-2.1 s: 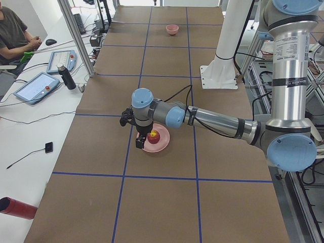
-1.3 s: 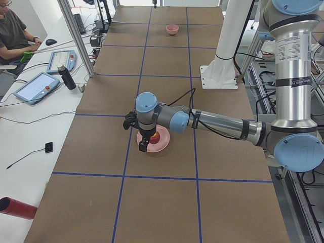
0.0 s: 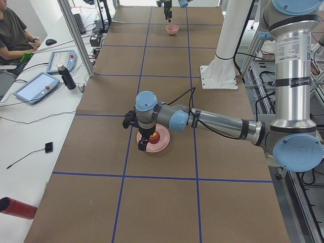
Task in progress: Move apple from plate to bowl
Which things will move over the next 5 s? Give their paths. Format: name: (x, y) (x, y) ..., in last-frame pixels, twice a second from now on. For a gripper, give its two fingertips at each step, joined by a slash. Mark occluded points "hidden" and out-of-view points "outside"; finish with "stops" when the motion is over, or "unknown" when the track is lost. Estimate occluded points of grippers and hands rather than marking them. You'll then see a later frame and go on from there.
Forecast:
small pink bowl: (172, 29) (173, 30) (173, 30) (168, 34) (156, 44) (146, 55) (146, 65) (146, 70) stops
robot's left gripper: (144, 149)/(151, 135) (144, 149)/(150, 135) (144, 148)/(150, 134) (144, 148)/(150, 134) (143, 148)/(149, 133) (142, 146)/(148, 131) (141, 144)/(148, 129) (143, 136)/(149, 123) (146, 138)/(151, 127) (147, 141)/(152, 129) (150, 142)/(154, 130)
robot's right gripper: (169, 24)/(166, 21) (171, 28)/(168, 25) (172, 30)/(170, 28) (168, 27)/(168, 27) (155, 35)/(155, 35) (145, 55)/(145, 55) (145, 64)/(145, 64) (145, 68)/(145, 66) (146, 58)/(147, 54) (148, 52)/(149, 48) (149, 49)/(150, 46)

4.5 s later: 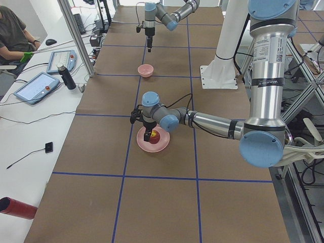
red-yellow apple: (153, 137) (153, 136) (153, 136) (151, 130) (148, 113) (147, 91) (147, 69) (147, 65) (147, 66) (147, 68) (146, 69)
robot's left gripper: (148, 141)/(152, 129) (150, 142)/(154, 130) (152, 142)/(156, 131) (152, 139)/(155, 129) (146, 117)/(148, 108) (150, 86)/(150, 77) (148, 70)/(148, 62) (149, 69)/(148, 62) (149, 70)/(149, 64) (148, 71)/(147, 65) (146, 72)/(146, 66)
robot's right gripper: (148, 52)/(149, 48) (149, 49)/(150, 45) (150, 41)/(151, 38) (154, 26)/(153, 23) (160, 18)/(158, 15) (165, 14)/(162, 10) stops

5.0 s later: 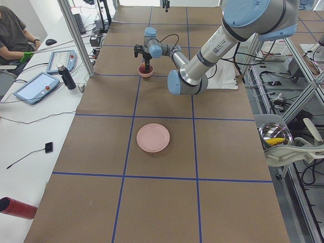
robot's left gripper: (146, 72)/(146, 66) (146, 73)/(145, 66) (146, 71)/(146, 63) (148, 82)/(149, 72) (141, 108)/(145, 96) (134, 139)/(142, 125) (130, 148)/(139, 134) (132, 155)/(139, 141) stops

